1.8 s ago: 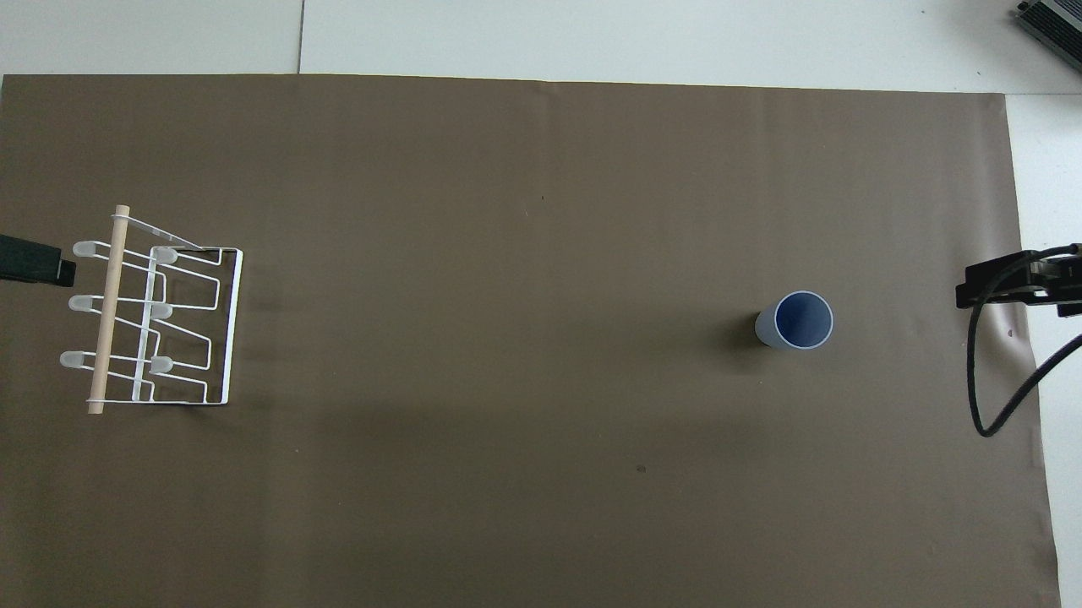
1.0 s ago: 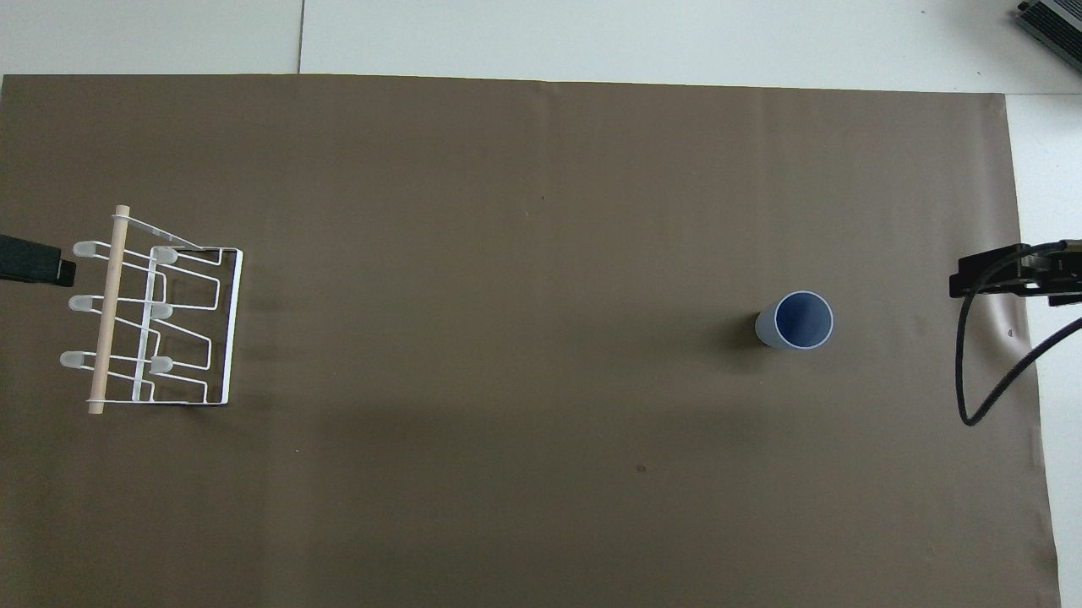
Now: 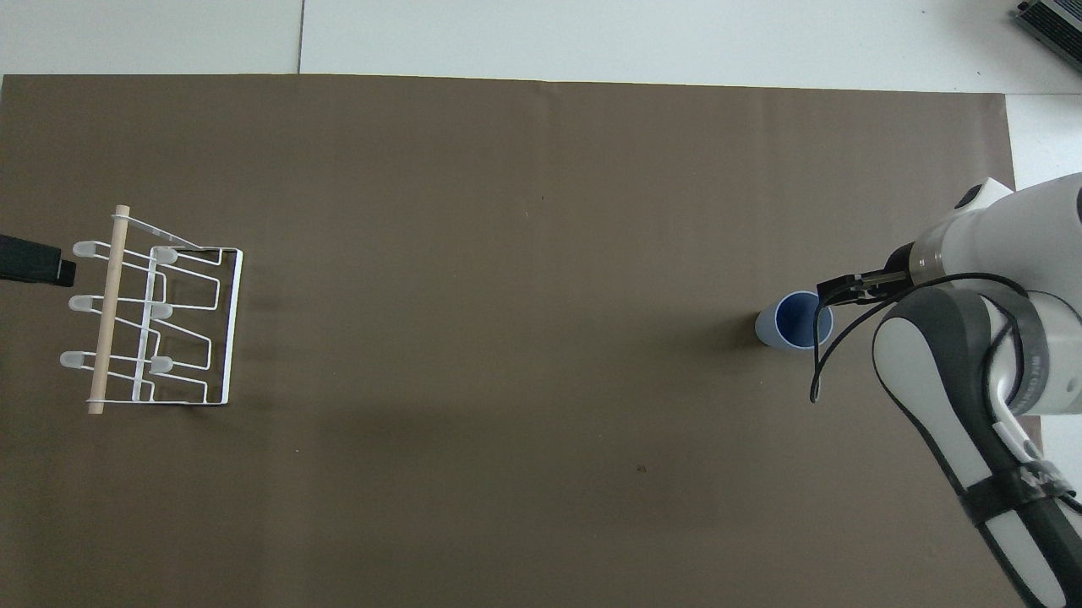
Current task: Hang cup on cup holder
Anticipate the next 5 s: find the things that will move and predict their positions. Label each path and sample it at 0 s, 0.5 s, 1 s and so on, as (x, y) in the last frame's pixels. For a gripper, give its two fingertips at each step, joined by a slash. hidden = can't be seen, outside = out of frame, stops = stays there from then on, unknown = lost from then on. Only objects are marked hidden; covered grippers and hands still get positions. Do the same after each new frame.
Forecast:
light blue cup: (795, 321) (795, 321) (795, 321) (795, 321) (792, 312) (741, 288) (666, 276) (574, 273) (517, 269) (500, 278) (503, 281)
robot's left gripper: (61, 272)/outside (61, 272)/outside (61, 272)/outside (61, 272)/outside (87, 276)/outside (114, 276)/(15, 274) (198, 253)/(116, 304) (323, 218)/(272, 313) (411, 219)/(396, 323) (456, 206)/(454, 313) (479, 216)/(484, 319)
robot's right gripper: (898, 292)/(830, 299) (874, 300)/(811, 307) (860, 312)/(800, 320) (835, 316)/(812, 319) (825, 318)/(822, 319) (780, 275)/(777, 275) (696, 283)/(694, 282) (609, 281)/(608, 280) (555, 279)/(554, 277) (532, 294)/(531, 293) (535, 292)/(535, 291)

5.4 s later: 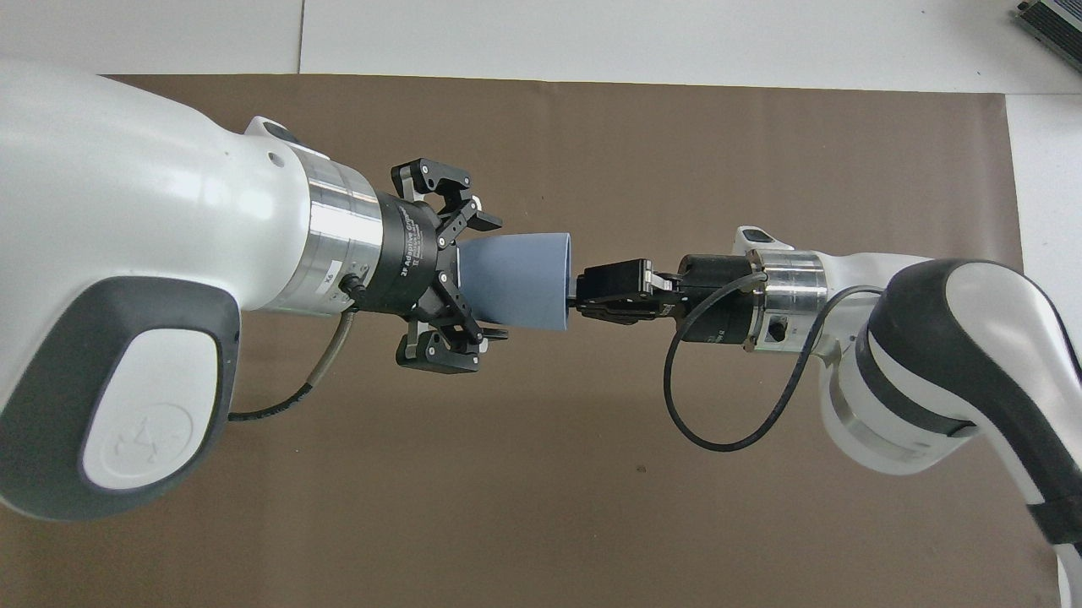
light blue cup: (507, 280) (512, 279) (512, 278) (490, 270) (422, 269) (337, 274) (277, 261) (249, 255) (196, 245) hidden (97, 229)
robot's left gripper: (487, 226)/(492, 327) (495, 236)/(500, 318) (495, 234)/(501, 316) (477, 227)/(479, 308) (409, 228)/(401, 303) (314, 232)/(306, 300) (256, 219)/(249, 288) (221, 210)/(211, 278) (142, 195)/(129, 262) (121, 183)/(104, 245) (121, 210)/(103, 268)
robot's right gripper: (536, 292)/(536, 290) (539, 289)/(539, 288) (542, 293)/(539, 281) (588, 287)/(578, 261) (687, 275)/(641, 259) (807, 262)/(738, 269) (978, 270)/(892, 270) (1033, 290)/(944, 274) (1069, 289)/(978, 274) (1040, 286)/(949, 276) (1043, 280)/(948, 271)

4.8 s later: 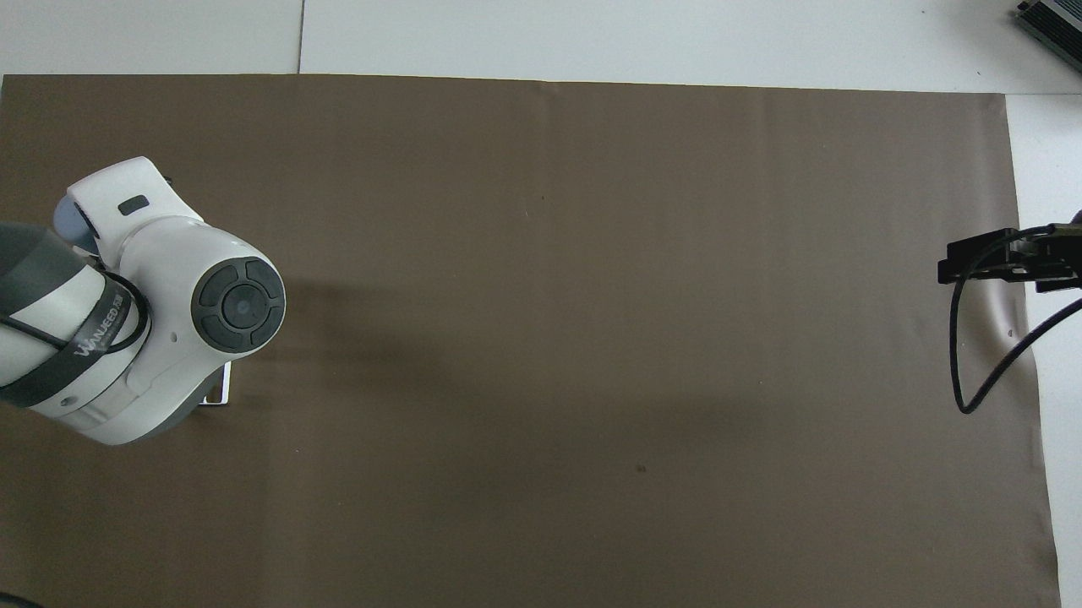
light blue cup: (91, 220) (105, 242) (120, 252) (186, 260) (202, 265) stops
robot's left gripper: (114, 196)/(97, 256) (128, 219)/(109, 277) (136, 223)/(116, 280) (137, 216)/(112, 287) (122, 198)/(97, 271) (72, 188)/(22, 268) (80, 224)/outside (141, 278)/(36, 307) (126, 296)/(21, 303) (102, 315)/outside (117, 316)/(15, 307)
robot's right gripper: (1040, 281)/(947, 272) (1046, 280)/(952, 272) (1052, 276)/(955, 269) (1050, 280)/(953, 273) (1048, 282)/(951, 274) (1046, 286)/(950, 279) (1041, 298)/(946, 291) (1040, 302)/(945, 295) stops

